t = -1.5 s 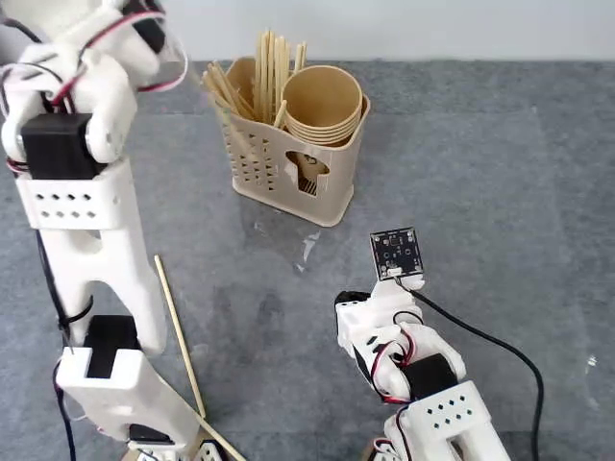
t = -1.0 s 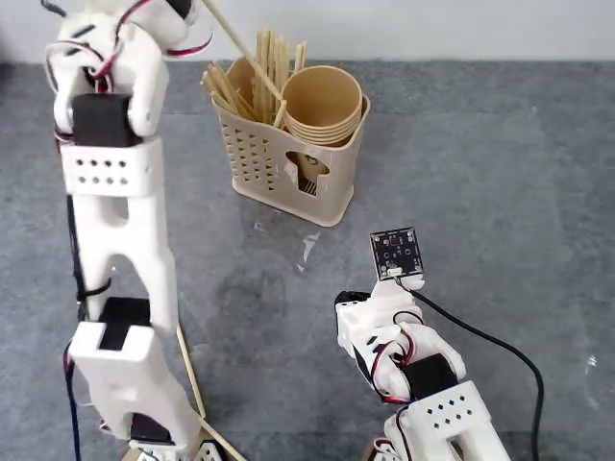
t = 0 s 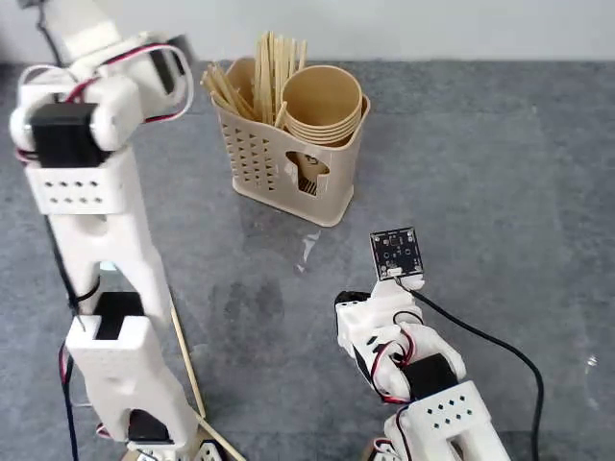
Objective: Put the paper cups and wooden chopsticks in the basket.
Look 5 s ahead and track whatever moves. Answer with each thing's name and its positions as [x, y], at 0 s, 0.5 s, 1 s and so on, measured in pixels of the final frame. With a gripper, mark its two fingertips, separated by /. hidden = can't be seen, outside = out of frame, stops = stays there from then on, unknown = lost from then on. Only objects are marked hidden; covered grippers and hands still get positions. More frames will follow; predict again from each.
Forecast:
wooden chopstick: [180, 336] [180, 336] [180, 336] [183, 336] [188, 335] [165, 223] [196, 168] [227, 112] [243, 105] [245, 115] [245, 115]
left gripper: [159, 50]/[184, 40] [149, 149]/[178, 139] [139, 248]/[172, 238] [161, 270]/[180, 266] [162, 274]/[171, 271] [121, 142]/[131, 138] [152, 88]/[162, 83] [184, 33]/[193, 28] [175, 7]/[195, 2] [95, 16]/[119, 9] outside
right gripper: [339, 297]/[347, 293] [339, 297]/[347, 293] [339, 297]/[347, 293] [339, 297]/[347, 293] [339, 297]/[347, 293] [339, 297]/[347, 293] [339, 297]/[347, 293] [339, 297]/[347, 293] [339, 297]/[347, 293] [339, 297]/[347, 293] [316, 305]/[323, 299]

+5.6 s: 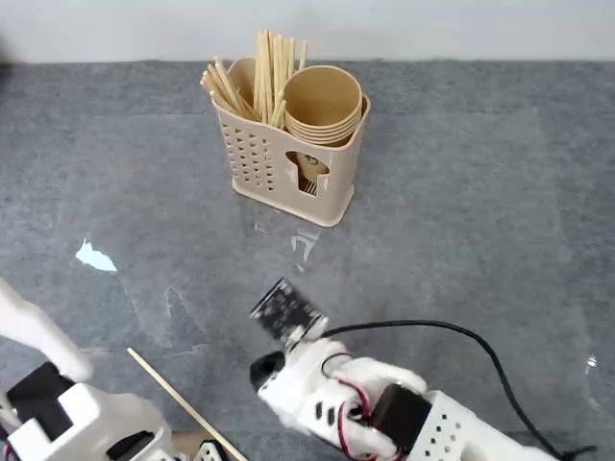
wooden chopstick: [189, 408] [189, 408] [189, 408] [189, 408] [189, 408] [189, 408] [192, 402] [231, 364] [258, 334] [262, 322] [266, 309]
right gripper: [252, 371]/[257, 363] [231, 444]/[236, 429] [222, 451]/[231, 434] [220, 451]/[231, 436] [221, 449]/[230, 438] [221, 446]/[228, 439] [229, 434]/[234, 428] [255, 386]/[260, 379] [263, 343]/[268, 337] [252, 316]/[257, 310] [241, 289]/[246, 283]

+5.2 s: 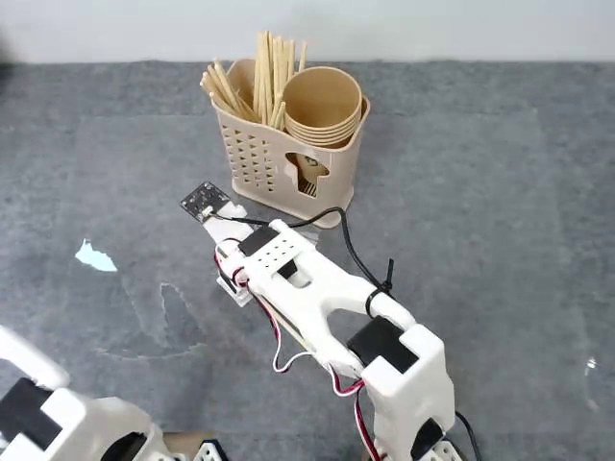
wooden chopstick: [267, 304] [269, 265] [263, 173] [246, 85] hidden [266, 97] stops
left gripper: outside outside outside [51, 236]/[71, 229] [103, 266]/[119, 262] [118, 272]/[128, 269] [123, 275]/[130, 272] [133, 280]/[141, 277] [165, 289]/[172, 287] [173, 295]/[181, 294] [175, 313]/[183, 312]
right gripper: [236, 279]/[242, 273] [238, 235]/[245, 229] [237, 135]/[245, 130] [222, 32]/[238, 28] [224, 0]/[259, 0] [235, 5]/[266, 5] [284, 49]/[294, 46] [361, 158]/[371, 154] [388, 244]/[396, 241] [385, 280]/[393, 278] [383, 313]/[391, 311]

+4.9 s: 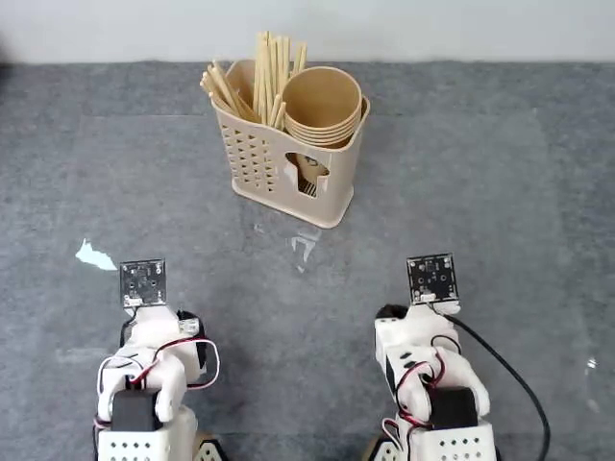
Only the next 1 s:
right gripper: [383, 307]/[391, 304] [383, 338]/[391, 335] [383, 338]/[391, 335]

